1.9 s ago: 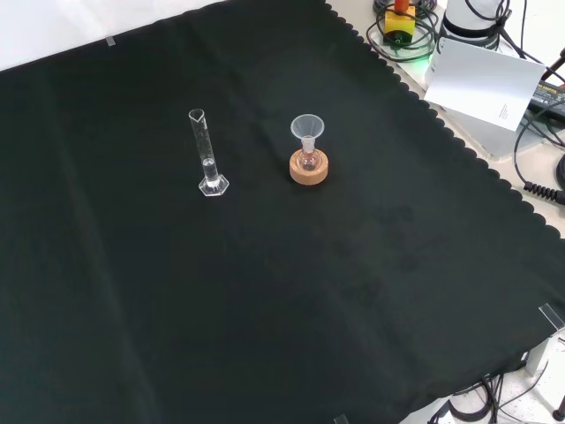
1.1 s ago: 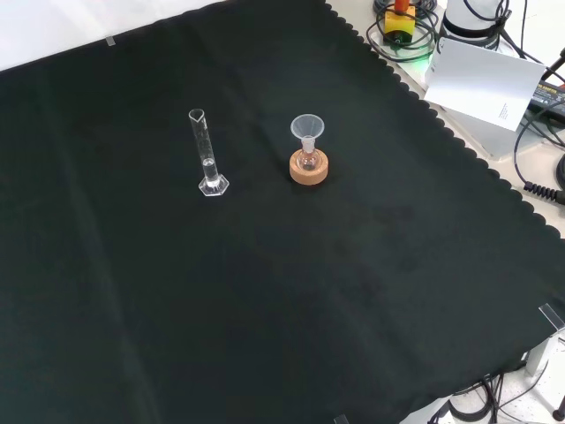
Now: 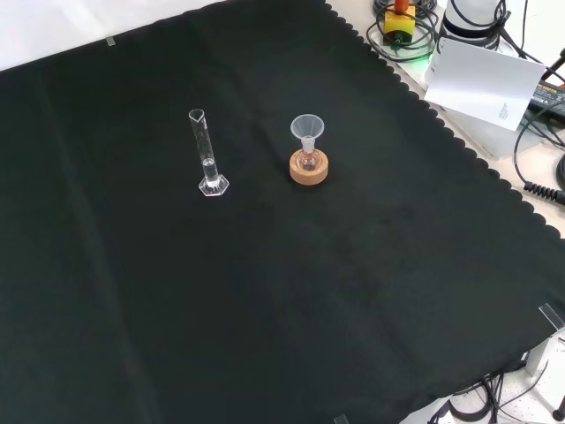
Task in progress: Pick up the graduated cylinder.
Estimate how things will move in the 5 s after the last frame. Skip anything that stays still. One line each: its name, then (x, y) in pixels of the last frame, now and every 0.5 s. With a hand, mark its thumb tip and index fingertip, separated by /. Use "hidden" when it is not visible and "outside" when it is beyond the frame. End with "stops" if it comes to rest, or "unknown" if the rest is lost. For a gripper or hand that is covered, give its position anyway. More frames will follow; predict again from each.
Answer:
five-fingered robot hand: outside (222, 42)/(168, 35) (206, 38)/(153, 28) (211, 83)/(157, 77) (214, 98)/(159, 91) (219, 111)/(166, 108) (218, 122)/(165, 120) (221, 126)/(168, 125) (224, 132)/(170, 132) (222, 139)/(170, 139) (222, 146)/(170, 145)

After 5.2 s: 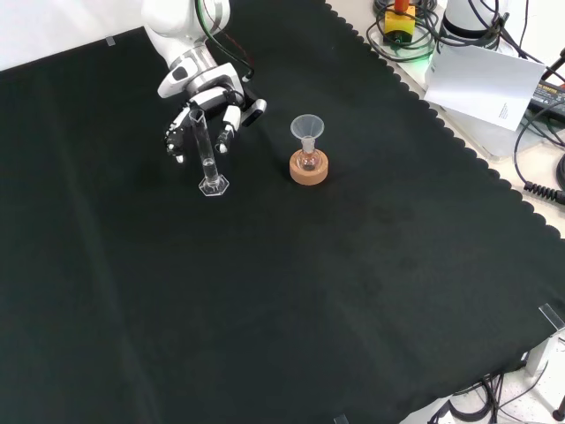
clear glass graduated cylinder: (207, 154) (207, 154) (207, 154) (207, 154) (207, 154) (207, 152) (208, 149) (208, 145) (213, 123) (230, 98) (251, 77)
five-fingered robot hand: (222, 149)/(171, 148) (224, 152)/(177, 152) (225, 153)/(182, 155) (226, 155)/(184, 156) (226, 157)/(188, 160) (225, 157)/(192, 160) (221, 153)/(195, 156) (218, 149)/(199, 152) (224, 129)/(203, 130) (241, 105)/(217, 103) (263, 86)/(239, 83)

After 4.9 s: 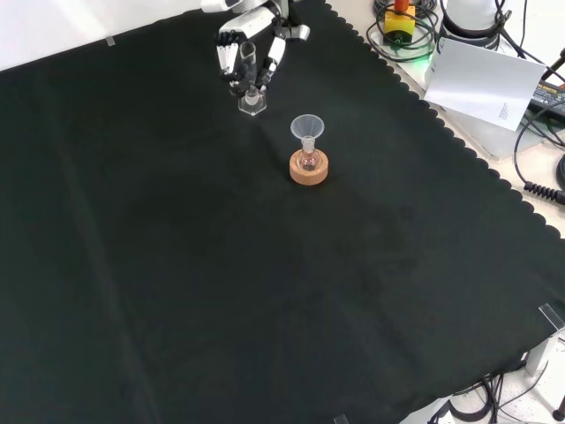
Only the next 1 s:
clear glass graduated cylinder: (251, 79) (251, 67) (263, 74)
five-fingered robot hand: (262, 88)/(238, 86) (264, 76)/(242, 75) (275, 83)/(255, 82)

